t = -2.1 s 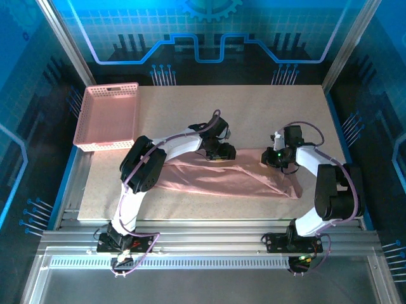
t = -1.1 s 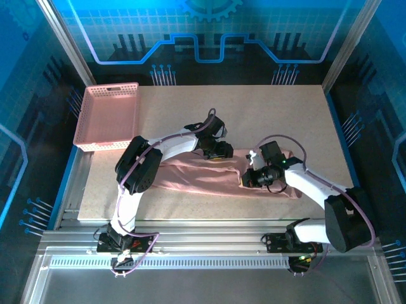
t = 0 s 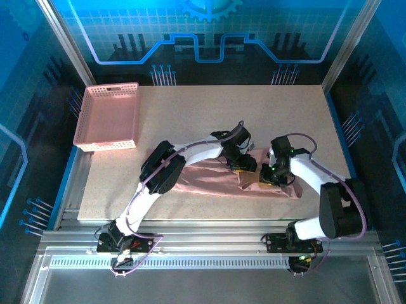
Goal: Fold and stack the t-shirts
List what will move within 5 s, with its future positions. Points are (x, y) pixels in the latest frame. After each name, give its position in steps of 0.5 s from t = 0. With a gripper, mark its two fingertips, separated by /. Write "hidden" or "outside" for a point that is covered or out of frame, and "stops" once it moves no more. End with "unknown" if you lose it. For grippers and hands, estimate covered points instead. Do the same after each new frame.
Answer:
pink t-shirt: (221, 172) (221, 172) (221, 172) (221, 172) (222, 172) (222, 172) (222, 172) (213, 166) (196, 156) (197, 160) (212, 154)
robot's left gripper: (244, 171)/(253, 172) (245, 171)/(253, 171) (244, 171)/(251, 171) (243, 170)/(250, 169) (243, 169)/(250, 169) (243, 169)/(249, 168) (212, 147)/(223, 143) (177, 163)/(189, 160) (173, 175)/(185, 170) (185, 182)/(196, 175) (227, 170)/(236, 162)
robot's right gripper: (261, 181)/(265, 182) (262, 191)/(265, 192) (254, 176)/(257, 177) (255, 196)/(257, 197) (259, 172)/(261, 173) (271, 194)/(273, 195) (253, 183)/(259, 186) (250, 164)/(259, 168) (214, 116)/(224, 122) (204, 127)/(222, 130) (221, 131)/(239, 136)

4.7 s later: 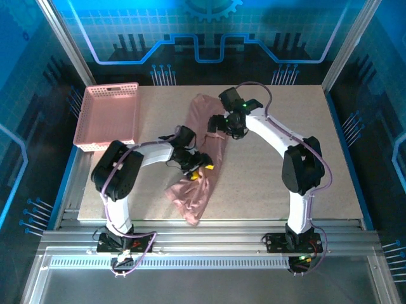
pink t-shirt: (202, 158) (219, 151) (213, 156) (210, 151) (209, 148) (209, 148) (209, 148) (209, 148) (209, 150) (209, 147) (208, 131)
robot's left gripper: (201, 177)/(211, 169) (224, 172)/(232, 164) (201, 183)/(210, 172) (188, 175)/(200, 163) (183, 207)/(196, 199) (188, 208)/(195, 202) (189, 208)/(191, 206) (195, 205)/(195, 205) (195, 207)/(195, 207) (191, 203)/(191, 203) (189, 137)/(189, 136)
robot's right gripper: (212, 130)/(231, 134) (222, 127)/(239, 132) (208, 137)/(224, 140) (203, 126)/(218, 131) (218, 150)/(235, 154) (205, 199)/(216, 197) (228, 201)/(235, 201) (228, 202)/(240, 203) (233, 201)/(233, 201) (238, 201)/(238, 201) (225, 144)/(226, 144)

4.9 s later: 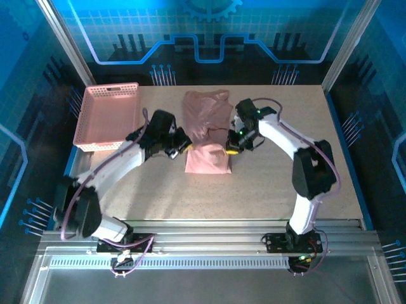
pink t-shirt: (207, 132) (208, 129) (208, 129) (208, 129) (211, 137) (214, 148) (217, 148) (217, 141) (218, 137) stops
robot's left gripper: (190, 145)/(191, 145) (189, 131)/(189, 131) (181, 128)/(191, 118) (185, 174)/(194, 165) (191, 168)/(197, 160) (191, 173)/(191, 173) (193, 179)/(194, 178) (198, 134)/(198, 134) (203, 119)/(205, 117) (191, 104)/(203, 91) (148, 148)/(167, 141)
robot's right gripper: (228, 152)/(228, 152) (220, 133)/(220, 133) (222, 128)/(234, 133) (221, 158)/(233, 162) (220, 156)/(230, 160) (231, 172)/(232, 172) (232, 182)/(232, 182) (233, 138)/(234, 138) (232, 123)/(236, 126) (237, 111)/(251, 123) (256, 165)/(276, 171)

